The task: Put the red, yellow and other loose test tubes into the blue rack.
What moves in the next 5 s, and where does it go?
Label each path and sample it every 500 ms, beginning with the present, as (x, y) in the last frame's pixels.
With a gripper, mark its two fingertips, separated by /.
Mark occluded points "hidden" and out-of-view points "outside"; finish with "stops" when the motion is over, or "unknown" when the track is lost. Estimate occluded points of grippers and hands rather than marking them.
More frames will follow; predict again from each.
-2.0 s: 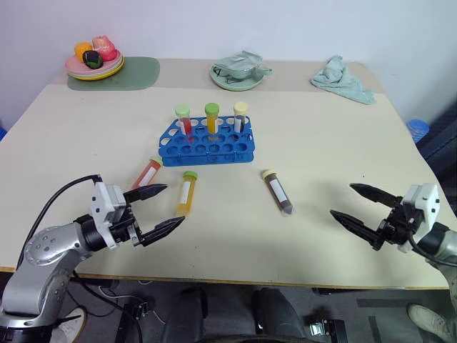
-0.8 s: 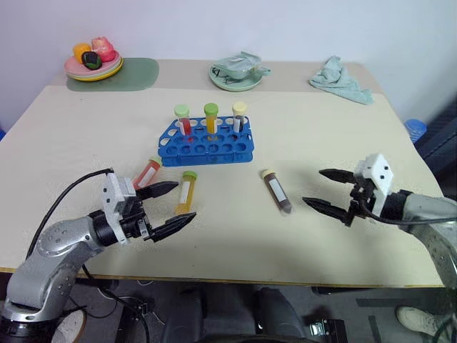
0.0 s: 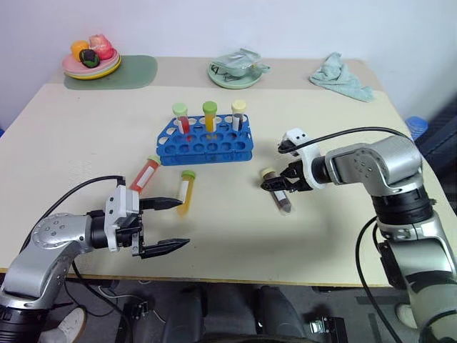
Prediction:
brown test tube with cream cap: (276, 191) (274, 190) (283, 189) (284, 189) (285, 189) (284, 191) (284, 191) (278, 185) (263, 166) (251, 129) (243, 105)
left gripper: (184, 203)/(191, 240) (190, 205)/(196, 242) (195, 207)/(202, 245) (198, 205)/(203, 243) (200, 203)/(205, 241) (199, 204)/(206, 241) (200, 204)/(207, 241) (200, 203)/(207, 240) (200, 202)/(208, 239) (194, 190)/(206, 223) (186, 182)/(203, 212)
right gripper: (278, 175)/(261, 186) (278, 175)/(261, 181) (281, 174)/(267, 178) (282, 174)/(269, 178) (283, 174)/(270, 179) (280, 177)/(262, 187) (280, 178)/(263, 188) (277, 174)/(262, 183) (264, 155)/(251, 162) (257, 116)/(240, 120) (253, 91)/(235, 93)

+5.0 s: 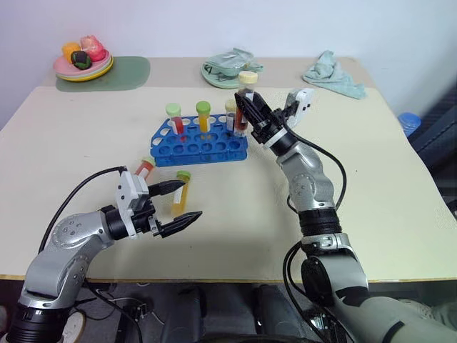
brown test tube with cream cap: (243, 105) (236, 110) (231, 121) (236, 123) (233, 124) (232, 124) (239, 120) (248, 109) (273, 106) (299, 151) (299, 202)
left gripper: (186, 182)/(203, 212) (178, 179)/(199, 207) (171, 174)/(195, 198) (159, 166)/(189, 182) (159, 168)/(189, 185) (148, 166)/(179, 184) (143, 164)/(175, 183) (162, 164)/(190, 182) (182, 161)/(206, 179) (194, 165)/(217, 185) (202, 166)/(224, 188)
right gripper: (253, 91)/(235, 93) (248, 99)/(229, 99) (241, 111)/(224, 110) (244, 114)/(228, 114) (241, 114)/(226, 114) (241, 114)/(226, 113) (249, 110)/(234, 109) (259, 100)/(242, 100) (282, 96)/(264, 97) (301, 140)/(286, 148) (298, 187)/(284, 197)

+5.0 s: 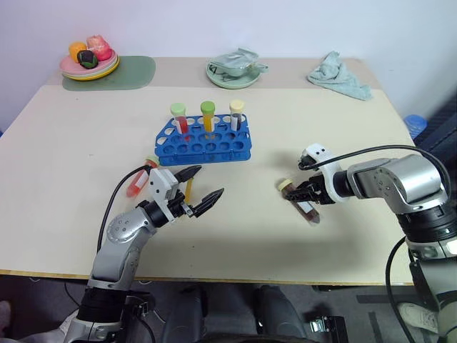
brown test tube with cream cap: (299, 202) (298, 205) (298, 202) (295, 200) (294, 201) (280, 180) (265, 117) (265, 82) (251, 102) (244, 111) (236, 120)
left gripper: (202, 166)/(224, 188) (201, 169)/(224, 191) (205, 172)/(226, 195) (203, 174)/(225, 196) (204, 173)/(226, 195) (203, 173)/(226, 196) (200, 173)/(222, 195) (189, 168)/(212, 188) (176, 162)/(201, 180) (170, 159)/(196, 176) (164, 156)/(192, 172)
right gripper: (298, 187)/(284, 197) (300, 186)/(281, 199) (294, 185)/(276, 196) (288, 182)/(269, 193) (284, 181)/(267, 191) (271, 155)/(258, 164) (266, 87)/(252, 90) (278, 51)/(261, 52) (264, 74)/(248, 77) (256, 84)/(241, 88) (247, 95)/(234, 98)

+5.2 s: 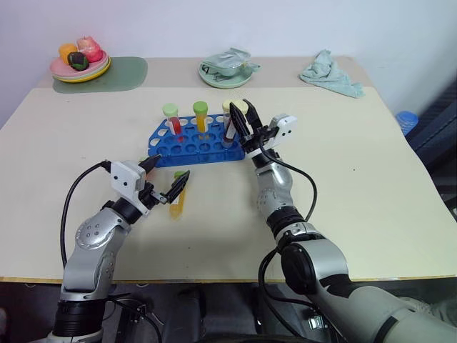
brown test tube with cream cap: (233, 124) (237, 125) (239, 127) (238, 127) (235, 128) (235, 133) (232, 137) (237, 137) (240, 137) stops
left gripper: (161, 154)/(190, 170) (164, 155)/(192, 171) (166, 155)/(193, 172) (167, 156)/(194, 173) (168, 157)/(195, 174) (171, 157)/(198, 175) (175, 159)/(201, 179) (168, 163)/(196, 177) (165, 165)/(195, 173) (171, 168)/(197, 175) (173, 171)/(195, 178)
right gripper: (243, 99)/(231, 102) (247, 100)/(234, 104) (248, 103)/(235, 107) (246, 103)/(232, 109) (242, 105)/(228, 110) (245, 110)/(227, 118) (251, 110)/(224, 123) (271, 134)/(250, 158) (304, 162)/(292, 197) (311, 164)/(303, 202) (306, 161)/(297, 200)

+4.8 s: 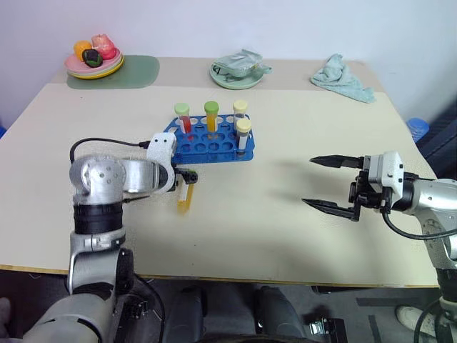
yellow test tube with green cap: (185, 193) (185, 193) (185, 193) (185, 193) (188, 193) (187, 186) (179, 168) (198, 116) (221, 129) (216, 129) (216, 137)
left gripper: (176, 171)/(197, 178) (169, 170)/(191, 177) (170, 179)/(191, 187) (176, 182)/(198, 186) (181, 182)/(199, 184) (182, 175)/(195, 176) (175, 155)/(191, 158) (189, 99)/(207, 102) (218, 113)/(233, 118) (212, 115)/(228, 119) (210, 128)/(225, 132)
right gripper: (309, 160)/(301, 199) (301, 161)/(291, 201) (296, 164)/(286, 203) (297, 161)/(287, 200) (298, 165)/(289, 204) (298, 166)/(290, 205) (298, 162)/(289, 201) (297, 156)/(288, 194) (301, 152)/(291, 190) stops

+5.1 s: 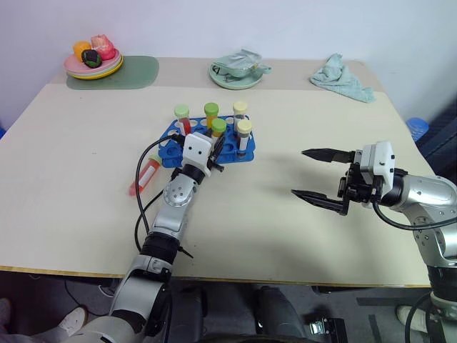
red test tube with pale green cap: (145, 176) (145, 176) (145, 176) (144, 176) (144, 176) (154, 177) (166, 178) (176, 152) (174, 134) (184, 132) (189, 134)
left gripper: (209, 131)/(225, 136) (182, 137)/(205, 141) (150, 146)/(179, 146) (133, 151)/(154, 161) (140, 166)/(156, 175) (152, 167)/(167, 175) (166, 167)/(180, 174) (172, 140)/(188, 147) (166, 121)/(184, 126) (177, 118)/(194, 122) (184, 124)/(201, 128)
right gripper: (301, 152)/(291, 190) (296, 154)/(287, 192) (290, 156)/(282, 195) (268, 159)/(266, 201) (268, 156)/(264, 197) (269, 156)/(264, 196) (270, 155)/(264, 196) (272, 154)/(266, 194) (277, 151)/(269, 189) (279, 149)/(269, 186) (281, 149)/(270, 187)

